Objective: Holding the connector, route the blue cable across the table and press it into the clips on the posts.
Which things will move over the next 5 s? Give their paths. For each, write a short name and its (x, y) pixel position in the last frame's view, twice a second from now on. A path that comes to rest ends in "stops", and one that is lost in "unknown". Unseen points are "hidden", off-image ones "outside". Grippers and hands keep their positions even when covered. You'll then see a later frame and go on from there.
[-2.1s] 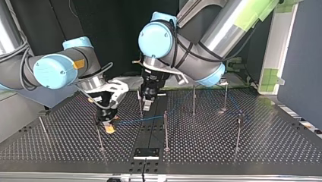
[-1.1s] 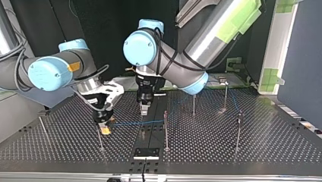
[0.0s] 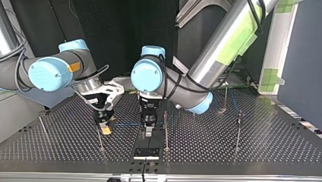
blue cable with connector: (190, 96) (190, 96) (189, 95) (189, 95) (189, 94) (188, 94) (187, 93) (185, 93) (185, 93) stops
robot's left gripper: (148, 131) (148, 128) (150, 117) (150, 114) (151, 109) (149, 98) (152, 85) (148, 83) (152, 92) (150, 89) (151, 96)
robot's right gripper: (110, 126) (111, 126) (113, 123) (116, 120) (118, 115) (123, 102) (124, 94) (126, 81) (124, 80) (119, 84) (114, 86)

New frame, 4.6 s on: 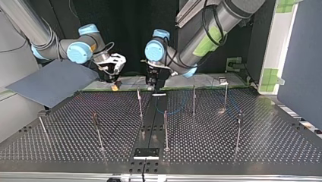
blue cable with connector: (184, 94) (183, 95) (182, 97) (181, 97) (180, 97) (180, 98) (179, 98) stops
robot's left gripper: (150, 89) (153, 96) (153, 101) (153, 103) (151, 95) (141, 83) (124, 81) (124, 91) (122, 95) (118, 99) (122, 96)
robot's right gripper: (117, 85) (114, 87) (109, 92) (106, 95) (106, 95) (106, 95) (101, 97) (98, 98) (98, 98) (99, 99) (96, 101)

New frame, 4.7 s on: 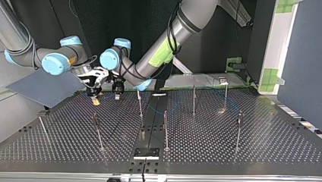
blue cable with connector: (178, 99) (177, 99) (176, 100) (175, 102) (174, 103) (173, 104) (172, 105) stops
robot's left gripper: (117, 98) (122, 97) (119, 102) (111, 110) (111, 114) (117, 120) (121, 131) (117, 126) (116, 119) (109, 102) (106, 98)
robot's right gripper: (99, 99) (93, 104) (87, 108) (82, 110) (77, 115) (75, 117) (70, 121) stops

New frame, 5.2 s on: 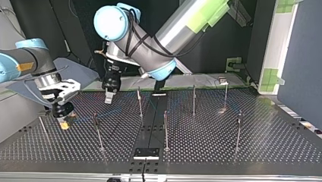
robot's left gripper: (108, 98) (114, 98) (130, 91) (139, 83) (150, 72) (159, 60) (172, 52) (178, 46) stops

